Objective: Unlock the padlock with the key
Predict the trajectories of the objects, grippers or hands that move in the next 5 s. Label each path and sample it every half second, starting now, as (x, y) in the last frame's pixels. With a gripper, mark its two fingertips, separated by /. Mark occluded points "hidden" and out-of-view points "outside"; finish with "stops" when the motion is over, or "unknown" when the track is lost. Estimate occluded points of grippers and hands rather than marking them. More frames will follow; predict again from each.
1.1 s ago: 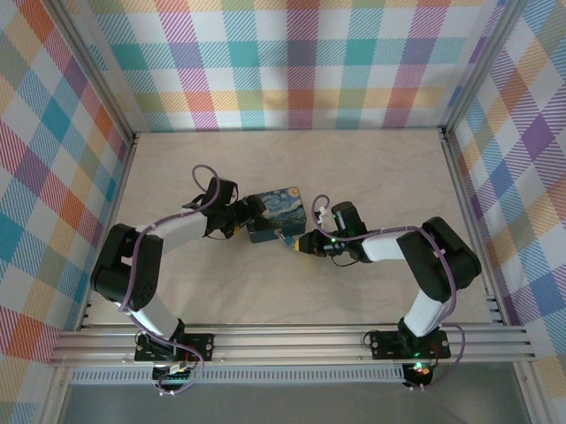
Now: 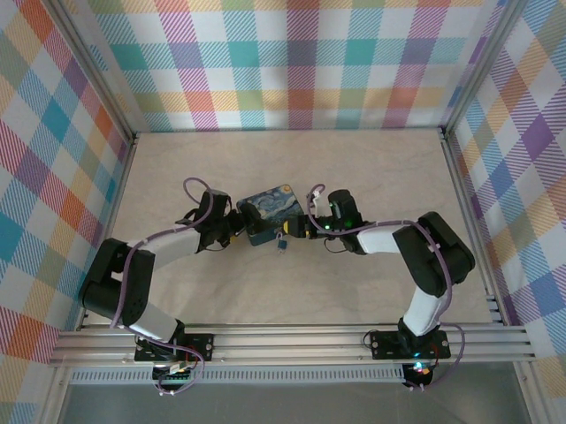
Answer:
small blue padlock: (282, 243) (282, 241) (282, 239) (282, 239) (282, 238) (282, 238) (280, 237) (280, 237) (281, 237) (284, 234) (285, 229)
small silver key: (281, 252) (280, 249) (279, 247) (280, 247) (280, 246) (280, 246) (277, 245) (277, 245) (278, 245) (281, 242) (282, 237)
robot's left gripper: (236, 233)/(256, 217) (235, 237)/(254, 220) (231, 236)/(253, 221) (252, 218)/(269, 206) (259, 215)/(275, 203) stops
robot's right gripper: (285, 226)/(295, 225) (282, 219)/(292, 217) (286, 223)/(297, 221) (279, 231)/(289, 231) (278, 233)/(288, 232) (276, 232)/(285, 231) (276, 233)/(282, 232) (279, 234)/(282, 234) (281, 233)/(282, 233) (287, 230)/(287, 230) (290, 225)/(290, 225)

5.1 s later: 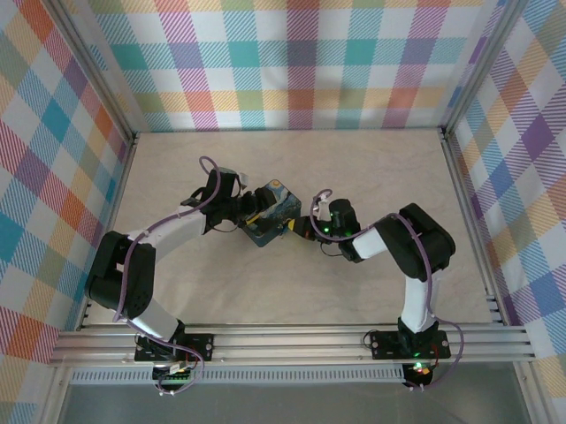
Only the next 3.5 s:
small blue padlock: (286, 228) (299, 223) (324, 250) (330, 264) (334, 273) stops
small silver key: (282, 236) (295, 231) (321, 258) (329, 273) (333, 282) stops
robot's left gripper: (259, 215)/(275, 203) (251, 215)/(272, 201) (224, 204)/(249, 191) (207, 205)/(235, 193) (188, 205)/(218, 191) (157, 214)/(190, 202) (163, 214)/(195, 207) (178, 214)/(209, 211)
robot's right gripper: (291, 224)/(291, 224) (304, 220)/(304, 220) (327, 246)/(328, 246) (329, 267)/(331, 267) (329, 248)/(341, 249) (363, 211)/(393, 213) (377, 211)/(406, 212) (375, 203)/(403, 203)

